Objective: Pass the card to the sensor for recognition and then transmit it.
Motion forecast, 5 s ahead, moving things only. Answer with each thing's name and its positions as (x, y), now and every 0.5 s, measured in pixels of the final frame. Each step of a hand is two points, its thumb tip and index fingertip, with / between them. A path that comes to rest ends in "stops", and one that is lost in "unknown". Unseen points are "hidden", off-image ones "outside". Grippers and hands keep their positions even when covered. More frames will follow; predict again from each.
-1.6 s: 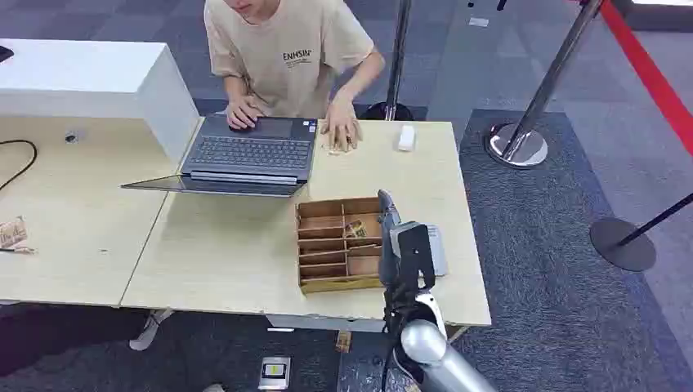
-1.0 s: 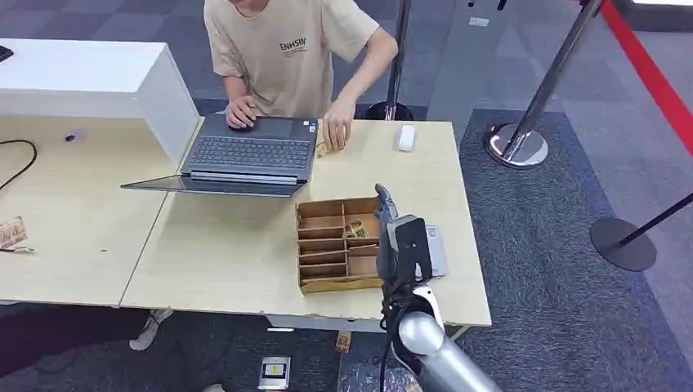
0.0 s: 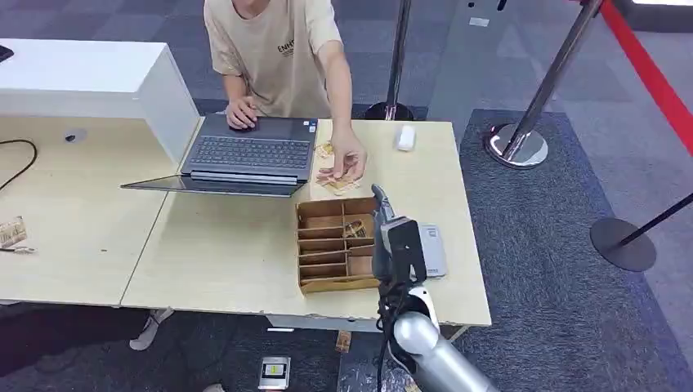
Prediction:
tan printed card: (338, 182) (342, 193) (349, 205) (360, 219) (362, 230) (384, 215) (434, 194) (436, 219) (425, 238) (405, 186) (384, 137)
five-fingered robot hand: (379, 221)/(375, 185) (353, 230)/(381, 173) (344, 233)/(383, 169) (362, 227)/(378, 183) (382, 215)/(378, 208) (405, 201)/(399, 194) (451, 183)/(451, 172) (452, 209)/(454, 197) (439, 228)/(442, 215) (421, 175)/(424, 163) (400, 126)/(402, 116)
human hand on the right: (338, 175)/(351, 180) (343, 182)/(355, 186) (350, 192)/(362, 195) (360, 205)/(373, 207) (354, 191)/(370, 195) (330, 139)/(337, 152) (329, 149)/(338, 158) (331, 149)/(338, 159) stops

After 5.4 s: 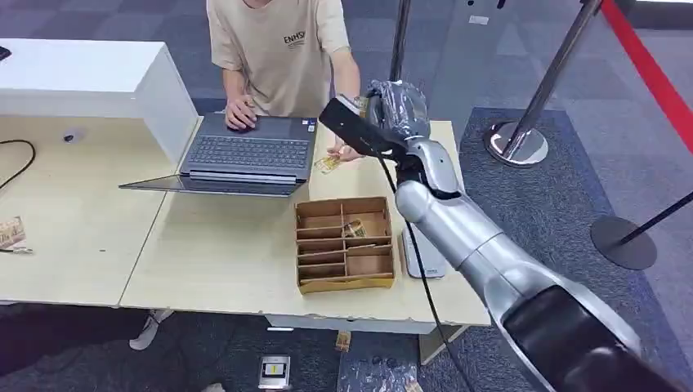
tan printed card: (363, 108) (362, 132) (353, 142) (345, 152) (337, 161) stops
five-fingered robot hand: (375, 104)/(371, 93) (366, 132)/(370, 110) (362, 164)/(371, 138) (359, 195)/(371, 165) (355, 226)/(371, 193) (354, 236)/(368, 202) (352, 247)/(365, 212) (351, 257)/(362, 221) (354, 259)/(360, 225) (357, 262)/(359, 230) (360, 264)/(361, 236)
human hand on the right: (336, 148)/(344, 157) (349, 142)/(361, 145) (340, 144)/(350, 152) (331, 147)/(340, 158) (323, 149)/(330, 165) (305, 105)/(309, 112) (288, 61)/(288, 59) (271, 17)/(267, 7) (292, 69)/(292, 67) (313, 121)/(317, 127) (326, 151)/(333, 163)

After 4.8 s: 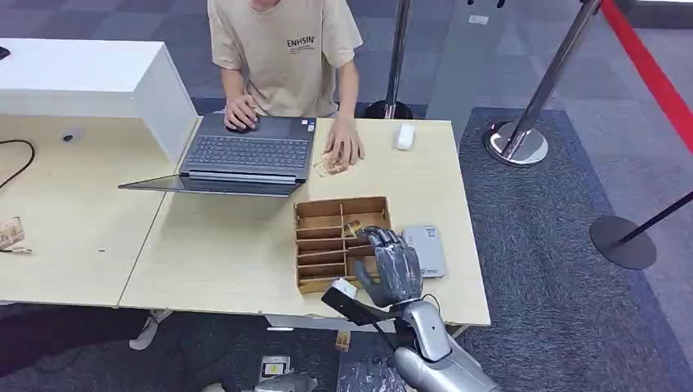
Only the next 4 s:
brown printed card: (368, 250) (368, 252) (367, 253) (365, 250) (362, 235) (362, 144) (359, 81) (349, 120) (346, 154)
five-fingered robot hand: (358, 263)/(358, 233) (363, 264)/(364, 241) (368, 265)/(369, 249) (370, 257)/(371, 244) (372, 239)/(374, 227) (374, 151)/(376, 137) (366, 89)/(365, 73) (357, 118)/(361, 98) (346, 130)/(371, 104)
human hand on the right: (326, 152)/(332, 164) (326, 150)/(334, 161) (327, 148)/(336, 159) (327, 148)/(336, 159) (328, 149)/(336, 159) (331, 144)/(337, 156) (335, 124)/(342, 140) (340, 118)/(348, 133) (347, 147)/(356, 157)

